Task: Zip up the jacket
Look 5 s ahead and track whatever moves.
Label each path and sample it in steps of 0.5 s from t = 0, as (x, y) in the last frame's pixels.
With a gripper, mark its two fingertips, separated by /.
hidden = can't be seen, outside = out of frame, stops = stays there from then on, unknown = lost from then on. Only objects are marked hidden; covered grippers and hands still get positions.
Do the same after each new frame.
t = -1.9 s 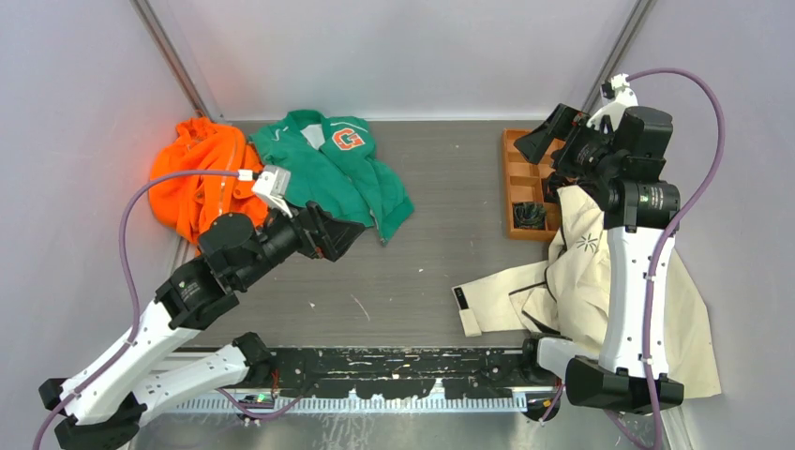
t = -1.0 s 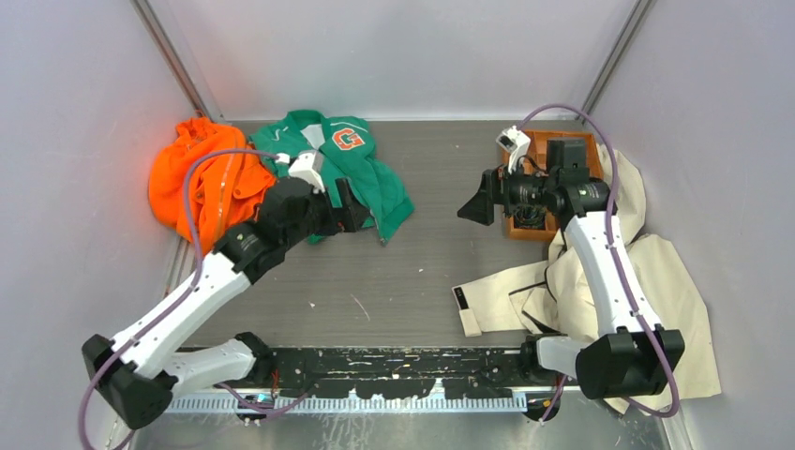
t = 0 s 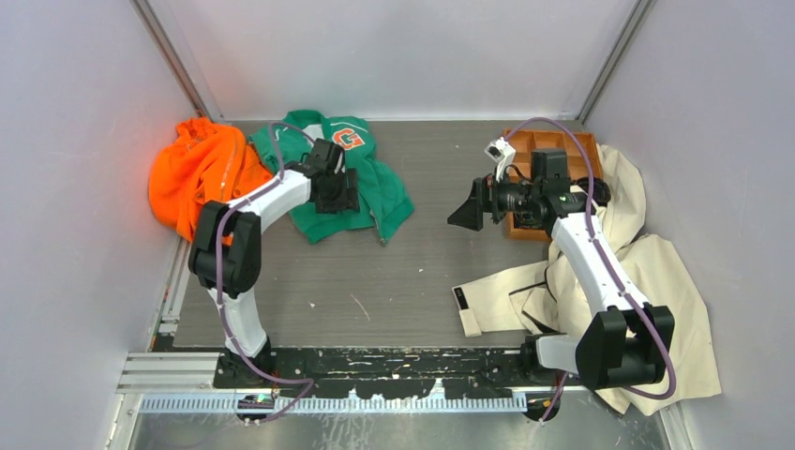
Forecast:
green jacket with orange G: (334, 173) (334, 174) (342, 181) (345, 195) (350, 203) (360, 212) (371, 222) (379, 234) (379, 236) (384, 210) (382, 207)
robot's left gripper: (337, 212)/(358, 209) (347, 207)/(349, 207) (349, 220)/(350, 220) (339, 281)/(340, 281) (341, 286)/(342, 286) (343, 291)/(344, 291) (347, 310)/(353, 308) (326, 255)/(350, 252) (343, 220)/(359, 221) (361, 186)/(362, 186) (334, 169)/(344, 166)
robot's right gripper: (448, 220)/(465, 207) (447, 220)/(464, 208) (445, 224)/(461, 212) (409, 251)/(426, 235) (398, 227)/(418, 211) (412, 222)/(413, 221) (456, 248)/(457, 247) (438, 283)/(438, 282) (436, 274)/(437, 274) (446, 247)/(447, 246) (416, 247)/(417, 246)

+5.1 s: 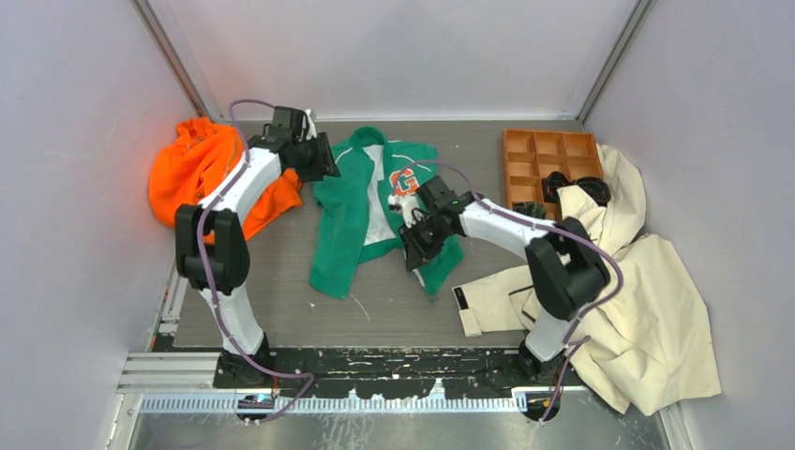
robot's left gripper: (325, 178)/(340, 173) (355, 230)/(369, 229) (390, 271)/(405, 269) (381, 250)/(400, 250) (391, 275)/(406, 274) (412, 272)/(420, 271) (410, 258)/(411, 258) (416, 248)/(416, 248) (422, 237)/(423, 237) (425, 233)/(426, 233) (408, 239)/(416, 243)
robot's right gripper: (409, 268)/(412, 265) (429, 252)/(438, 238) (439, 247)/(447, 234) (439, 244)/(448, 230) (439, 247)/(447, 233) (438, 247)/(447, 233) (436, 275)/(439, 254) (431, 286)/(432, 268) (426, 265)/(433, 249) (422, 255)/(423, 253) (422, 258)/(423, 257)

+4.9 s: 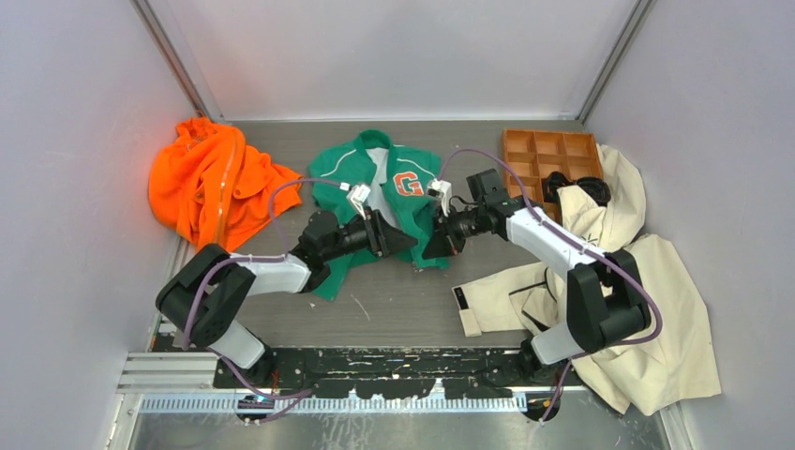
robot's left gripper: (410, 236)/(417, 239) (417, 250)/(419, 251) (422, 249)/(422, 249) (433, 243)/(434, 243) (433, 245)/(434, 245) (418, 247)/(423, 248) (375, 257)/(388, 261) (390, 270)/(402, 270) (417, 242)/(427, 242) (414, 234)/(425, 233) (391, 229)/(404, 230)
robot's right gripper: (423, 256)/(423, 255) (424, 261)/(424, 260) (440, 250)/(448, 234) (436, 257)/(444, 243) (436, 258)/(440, 251) (435, 261)/(436, 261) (441, 261)/(441, 261) (433, 271)/(433, 270) (436, 269)/(437, 269) (447, 255)/(448, 255) (445, 257)/(451, 255)

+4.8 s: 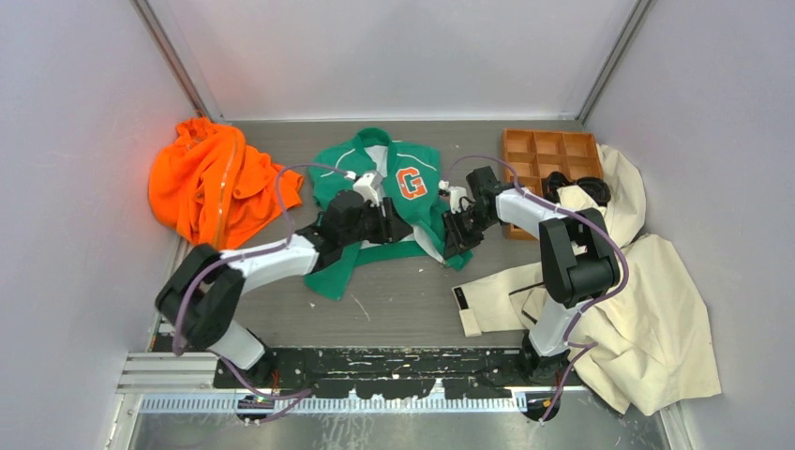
robot's left gripper: (398, 227)/(411, 228) (366, 241)/(380, 243) (341, 252)/(358, 256) (338, 259)/(356, 263) (337, 264)/(355, 268) (339, 270)/(356, 273) (346, 274)/(363, 278) (343, 271)/(357, 275) (352, 272)/(353, 272) (345, 263)/(359, 268) (340, 269)/(351, 274)
robot's right gripper: (445, 257)/(450, 256) (446, 258)/(454, 255) (445, 260)/(454, 255) (441, 260)/(450, 254) (433, 273)/(443, 259) stops

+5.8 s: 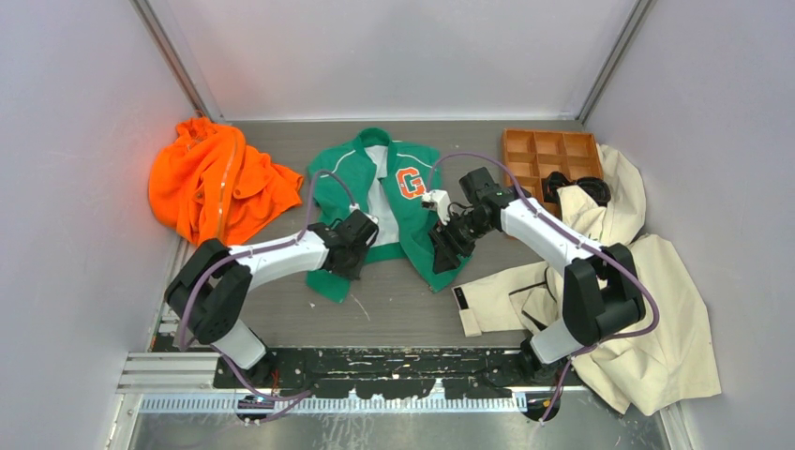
robot's left gripper: (350, 276)/(351, 276) (374, 271)/(375, 271) (383, 275)/(384, 275) (389, 271)/(390, 271) (377, 268)/(391, 270) (331, 276)/(354, 272) (347, 284)/(362, 278) (364, 268)/(365, 267) (366, 263)/(367, 263) (366, 261)/(367, 260) (359, 268)/(359, 267)
robot's right gripper: (434, 271)/(442, 258) (409, 260)/(419, 252) (386, 245)/(400, 246) (378, 261)/(390, 264) (379, 260)/(380, 261) (380, 261)/(381, 261) (380, 261)/(381, 261) (384, 257)/(387, 257) (380, 262)/(391, 264) (380, 267)/(384, 266) (380, 263)/(383, 262)

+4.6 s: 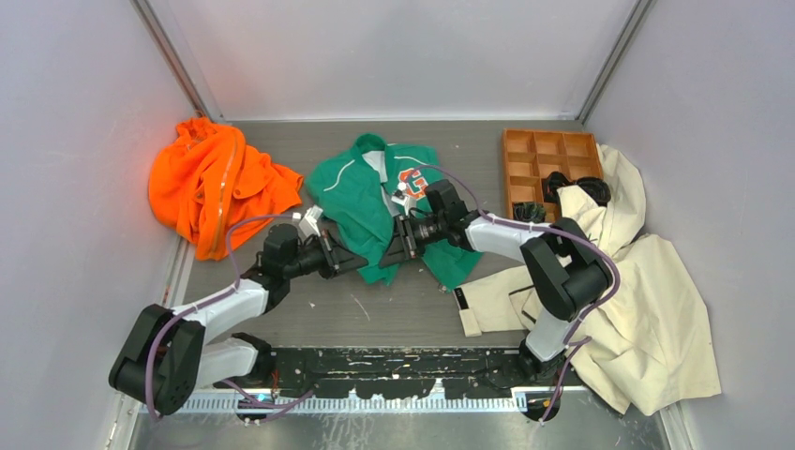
robot's left gripper: (365, 262)/(365, 261) (358, 269)/(359, 268) (353, 267)/(356, 266) (337, 264)/(352, 262) (359, 283)/(372, 286) (367, 285)/(386, 290) (377, 279)/(394, 284) (385, 278)/(394, 280) (383, 279)/(389, 281) (387, 283)/(392, 284) (389, 283)/(390, 283)

